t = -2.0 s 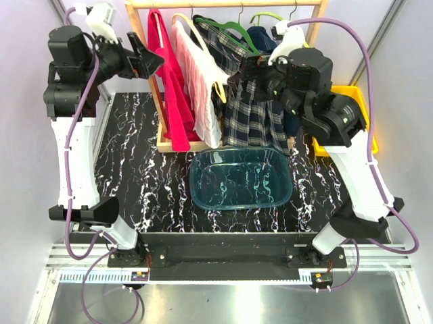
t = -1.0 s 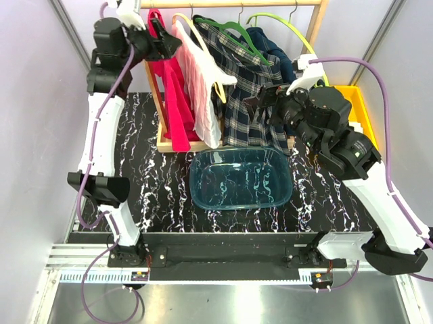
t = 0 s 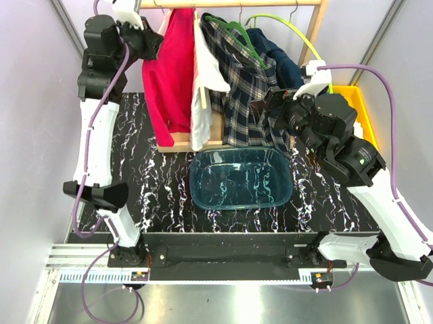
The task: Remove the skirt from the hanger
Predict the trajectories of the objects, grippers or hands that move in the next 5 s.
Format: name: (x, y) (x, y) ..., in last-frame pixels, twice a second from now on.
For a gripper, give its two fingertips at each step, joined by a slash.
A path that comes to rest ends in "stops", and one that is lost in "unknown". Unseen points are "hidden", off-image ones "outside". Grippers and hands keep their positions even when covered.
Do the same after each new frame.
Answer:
red shirt: (169, 80) (157, 100) (150, 127) (166, 103) (197, 104) (205, 106) (199, 117) (196, 128) (195, 130) (254, 154) (260, 143)
pink hanger: (164, 34) (153, 55) (151, 94) (157, 66) (167, 53) (178, 47) (185, 69) (187, 81) (186, 82) (255, 139) (254, 144)
pale yellow hanger with wavy bar: (200, 55) (206, 54) stops
robot's left gripper: (161, 35)/(162, 36) (142, 65)/(143, 66) (127, 111)/(128, 113) (128, 87)/(129, 89) (126, 52)/(128, 55) (146, 67)/(147, 69) (155, 83)/(156, 85) (151, 90)/(151, 92) (153, 92)/(153, 94) (152, 75)/(153, 80) (184, 105)/(184, 114)
robot's right gripper: (252, 102)/(280, 99) (249, 101)/(277, 98) (230, 101)/(257, 92) (249, 94)/(277, 77) (254, 89)/(284, 72) (305, 89)/(336, 66) (293, 91)/(326, 68) (240, 104)/(265, 80) (244, 100)/(244, 100) (271, 96)/(271, 96) (259, 83)/(259, 83)

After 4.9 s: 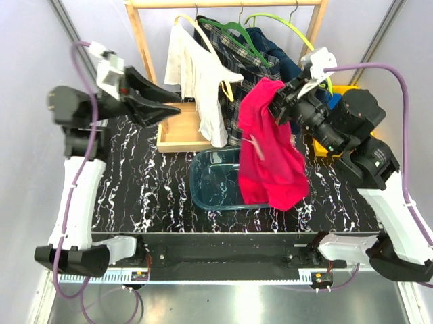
red shirt: (270, 148) (229, 125) (225, 127) (225, 128) (226, 130) (229, 130) (230, 130) (228, 132) (226, 134) stops
pink hanger: (262, 148) (224, 128) (214, 130) (213, 132) (214, 134) (218, 135) (220, 135) (216, 136) (214, 136) stops
robot's left gripper: (179, 97)/(180, 108) (195, 130)/(195, 137) (190, 126)/(190, 135) (189, 136)/(188, 145) (191, 139)/(190, 146) (191, 150)/(190, 158) (197, 147)/(195, 156) (199, 137)/(198, 144) (201, 133)/(201, 140) (202, 136)/(202, 138) (203, 130)/(202, 146)
robot's right gripper: (259, 87)/(259, 87) (245, 57)/(245, 57) (227, 62)/(227, 62) (228, 62)/(228, 62) (229, 67)/(229, 67) (234, 64)/(234, 64) (231, 68)/(231, 68) (223, 79)/(223, 79) (221, 75)/(221, 75) (217, 77)/(217, 77) (217, 75)/(217, 75)

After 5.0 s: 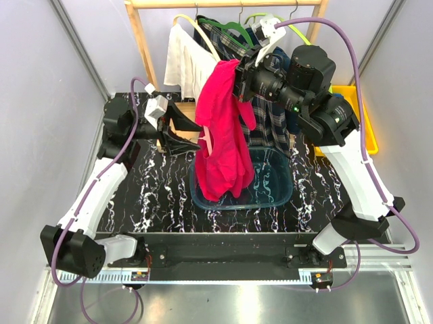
red shirt: (224, 132) (223, 132) (227, 133) (249, 124) (265, 119) (246, 147) (250, 150) (254, 154) (258, 158) (258, 162) (248, 160)
pink hanger: (212, 136) (211, 135) (206, 133) (195, 126) (183, 113) (158, 51) (119, 62) (127, 102) (138, 144) (156, 177) (156, 177)
robot's left gripper: (203, 130)/(202, 146) (202, 138)/(202, 139) (194, 132)/(194, 132) (181, 132)/(181, 132) (176, 131)/(176, 131) (165, 73)/(165, 73) (125, 98)/(125, 98) (125, 117)/(125, 117) (141, 164)/(141, 164) (121, 144)/(124, 141) (127, 64)/(134, 90)
robot's right gripper: (217, 75)/(217, 75) (217, 72)/(217, 72) (239, 74)/(239, 74) (270, 53)/(270, 53) (296, 50)/(296, 50) (259, 100)/(259, 100) (280, 106)/(280, 106) (286, 91)/(286, 91) (246, 100)/(246, 100) (245, 117)/(245, 117) (212, 111)/(212, 111)

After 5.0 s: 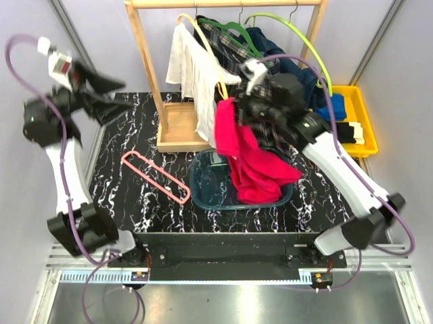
red shirt: (252, 161) (216, 152) (224, 166) (233, 177) (236, 180) stops
white skirt: (200, 80) (200, 80) (200, 80) (201, 81) (202, 81) (201, 81) (199, 82) (202, 83) (208, 83) (214, 84) (217, 83)
pale yellow hanger with wavy bar: (205, 53) (206, 53) (206, 53) (207, 52) (208, 51) (208, 51) (207, 52) (212, 52) (221, 53) (230, 54) (237, 52)
robot's left gripper: (125, 84)/(132, 103) (152, 21)/(164, 64) outside (147, 40)/(174, 60) (182, 47)/(207, 61) (134, 66)/(160, 71) (132, 79)/(158, 84) (135, 80)/(160, 85) (135, 77)/(160, 83) (141, 72)/(164, 79) (170, 67)/(186, 76)
robot's right gripper: (220, 112)/(220, 111) (201, 101)/(202, 100) (231, 129)/(242, 122) (253, 123)/(280, 113) (252, 91)/(282, 83) (221, 61)/(245, 54) (213, 52)/(225, 48) (207, 59)/(221, 55) (212, 64)/(213, 63) (227, 67)/(229, 66) (254, 73)/(255, 72)

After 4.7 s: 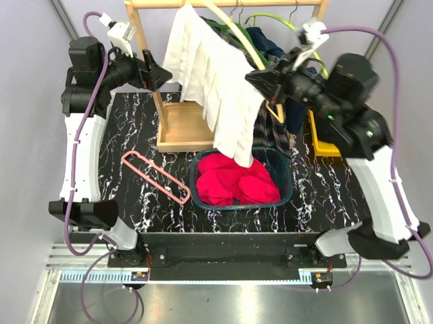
white skirt: (216, 82) (218, 84) (219, 86) (216, 90) (215, 92) (211, 87) (165, 115) (240, 139) (250, 156) (251, 164) (252, 167)
pale yellow hanger with wavy bar: (238, 51) (237, 53) (236, 54) (238, 54) (244, 54) (285, 54) (323, 57) (357, 57) (365, 57) (338, 52) (310, 53)
robot's left gripper: (152, 66)/(172, 74) (175, 67)/(188, 75) (194, 80)/(205, 86) (211, 74)/(211, 74) (189, 75)/(189, 75) (161, 69)/(161, 69) (209, 63)/(209, 63) (242, 84)/(242, 84) (235, 117)/(235, 117) (220, 177)/(220, 177) (200, 107)/(209, 127)
robot's right gripper: (248, 74)/(249, 73) (249, 78)/(250, 77) (247, 76)/(248, 75) (243, 79)/(244, 78) (254, 75)/(255, 75) (289, 78)/(290, 77) (317, 80)/(319, 79) (342, 74)/(345, 73) (352, 69)/(355, 69) (329, 65)/(331, 65) (308, 69)/(310, 68)

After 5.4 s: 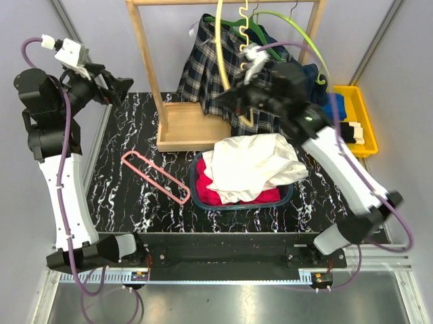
pale yellow hanger with wavy bar: (233, 57) (201, 112) (220, 75) (185, 117) (161, 147) (144, 156) (145, 164) (158, 176) stops
robot's left gripper: (106, 66)/(132, 78) (115, 83)/(137, 90) (96, 71)/(116, 71) (81, 75)/(99, 72) (96, 83)/(110, 82) (102, 87)/(117, 87) (104, 85)/(118, 87) (109, 75)/(124, 80) (125, 67)/(141, 77) (166, 116)/(179, 125) (166, 146)/(180, 155)
robot's right gripper: (217, 98)/(218, 97) (209, 143)/(210, 142) (217, 127)/(217, 126) (189, 153)/(189, 152) (167, 175)/(167, 174) (156, 189)/(156, 188) (157, 184)/(158, 183) (157, 178)/(166, 169) (258, 53)/(286, 41) (246, 54)/(271, 45) (244, 42)/(267, 34)

